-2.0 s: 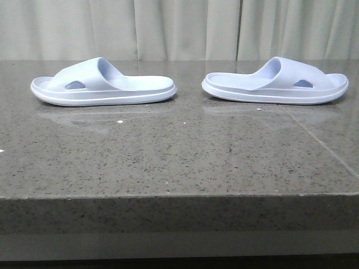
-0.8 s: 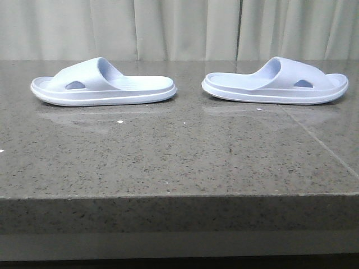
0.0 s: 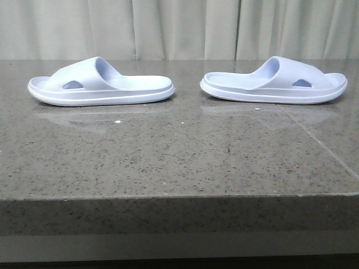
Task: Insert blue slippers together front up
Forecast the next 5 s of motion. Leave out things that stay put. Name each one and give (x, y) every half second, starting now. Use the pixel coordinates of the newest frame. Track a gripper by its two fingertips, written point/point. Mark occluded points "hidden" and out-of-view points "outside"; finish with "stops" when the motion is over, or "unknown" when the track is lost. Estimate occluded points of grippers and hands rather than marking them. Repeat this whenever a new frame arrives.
left gripper: outside outside outside outside outside outside outside outside outside (37, 69)/(12, 94) (47, 73)/(27, 94)

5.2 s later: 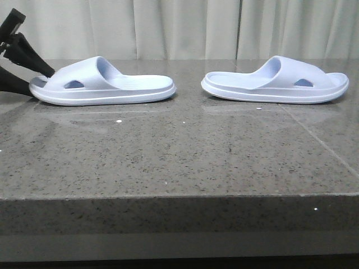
light blue slipper: (103, 86) (104, 85) (115, 83) (115, 77) (111, 38) (108, 18) (108, 20) (108, 21) (108, 21) (108, 20) (110, 15)
light blue slipper: (277, 84) (277, 84) (277, 84) (277, 84) (277, 84) (277, 84) (277, 84) (270, 84) (263, 74) (269, 30) (242, 0)
left gripper: (53, 75)/(35, 94) (54, 77)/(39, 94) (64, 77)/(57, 92) (64, 67)/(58, 76) (56, 24)/(50, 31) (50, 1)/(44, 7) (50, 1)/(44, 8) (50, 2)/(44, 9) (50, 2)/(44, 9) (50, 1)/(44, 8) (52, 0)/(46, 5)
right gripper: outside outside outside outside outside (339, 59)/(358, 80) (332, 68)/(352, 87) (320, 76)/(337, 90) (314, 65)/(325, 75) (323, 20)/(332, 29) outside

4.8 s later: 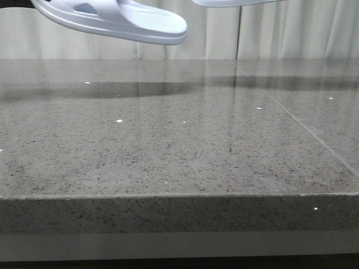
light blue slipper: (109, 17) (113, 10) (149, 2) (151, 2) (153, 3) (155, 3) (149, 8) (147, 11) (131, 46) (131, 74) (132, 85)
light blue slipper: (258, 0) (210, 0) hidden hidden hidden (201, 0) (196, 0) (197, 0) (189, 43) (186, 60) (183, 64)
left gripper: (51, 0)/(45, 6) (54, 0)/(48, 2) outside outside outside outside outside outside (84, 13)/(75, 21) (82, 50)/(72, 60) (59, 61)/(43, 70)

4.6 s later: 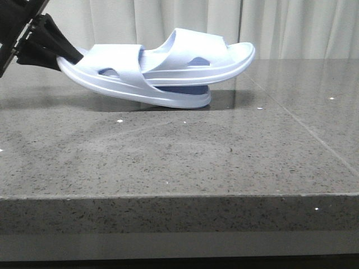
light blue slipper: (132, 79) (132, 87) (131, 92) stops
light blue slipper: (186, 62) (182, 65) (178, 68) stops
left gripper: (82, 60)/(72, 70) (53, 61)/(36, 69) (30, 62)/(7, 69) outside outside outside outside outside outside outside outside

